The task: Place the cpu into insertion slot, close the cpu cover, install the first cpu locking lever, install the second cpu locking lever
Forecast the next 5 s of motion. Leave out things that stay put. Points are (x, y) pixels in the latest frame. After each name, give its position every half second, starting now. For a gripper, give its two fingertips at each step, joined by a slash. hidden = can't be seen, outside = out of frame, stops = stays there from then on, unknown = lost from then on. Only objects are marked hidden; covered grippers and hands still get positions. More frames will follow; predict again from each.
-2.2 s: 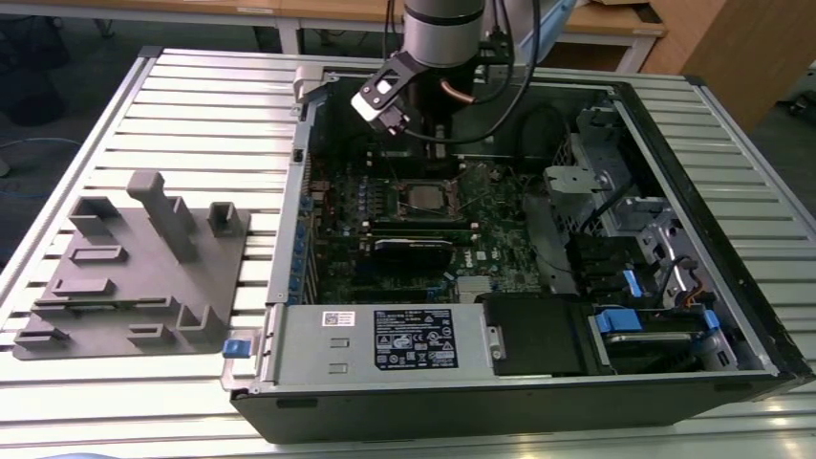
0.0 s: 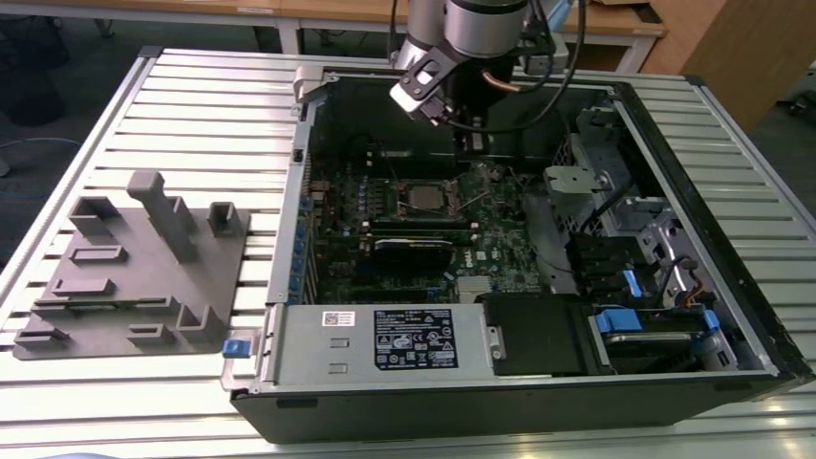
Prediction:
gripper: (459, 176)/(459, 176) (471, 177)/(471, 176) (480, 177)/(480, 176) (489, 177)/(489, 177) (498, 177)/(498, 177) (500, 177)/(500, 177) (502, 179)/(502, 178) (501, 183)/(501, 183) stops

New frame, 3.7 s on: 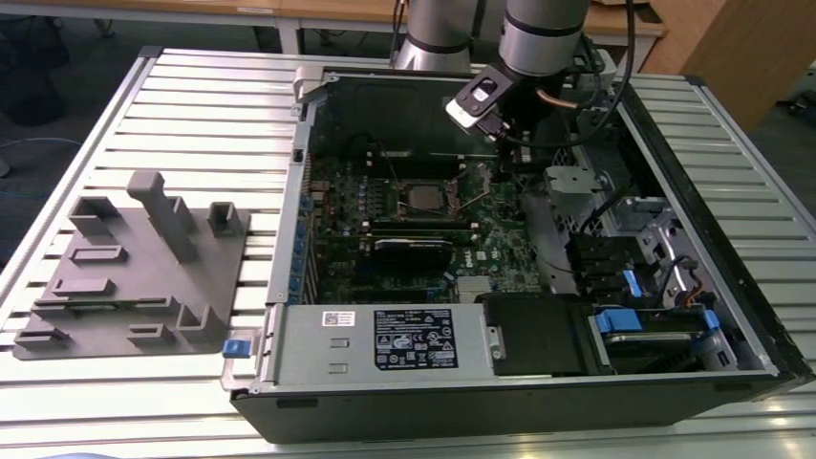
metal CPU locking lever: (474, 189) (473, 187) (471, 186) (469, 184) (464, 182) (454, 180) (451, 180) (448, 180) stops
gripper: (500, 185)/(500, 184) (500, 185)/(500, 185) (498, 185)/(498, 185) (495, 185)/(495, 185) (481, 185)/(481, 185) (467, 185)/(467, 184) (456, 184)/(456, 184) (456, 184)/(455, 184) (450, 185)/(450, 185) (449, 185)/(449, 185) (442, 186)/(442, 186)

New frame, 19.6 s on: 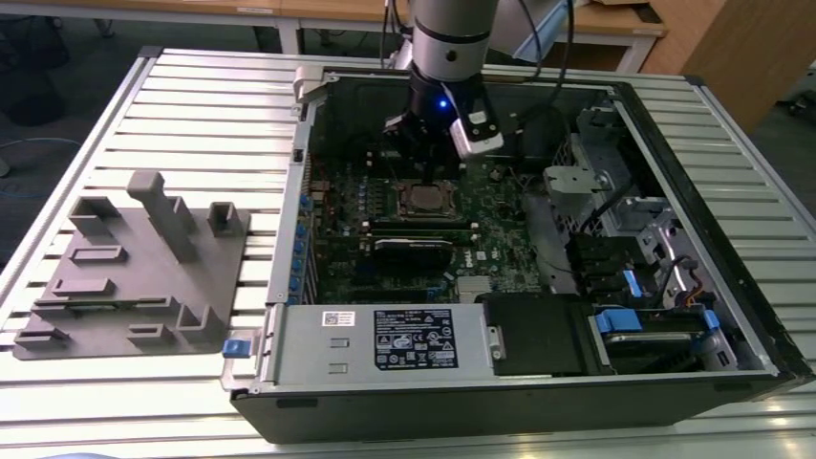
gripper: (428, 185)/(428, 185) (429, 182)/(428, 181) (429, 181)/(428, 181) (428, 181)/(428, 181) (422, 181)/(421, 181) (412, 181)/(412, 181) (404, 181)/(403, 181) (397, 181)/(397, 181) (392, 181)/(391, 181) (386, 181)/(386, 181) (385, 181)/(384, 181)

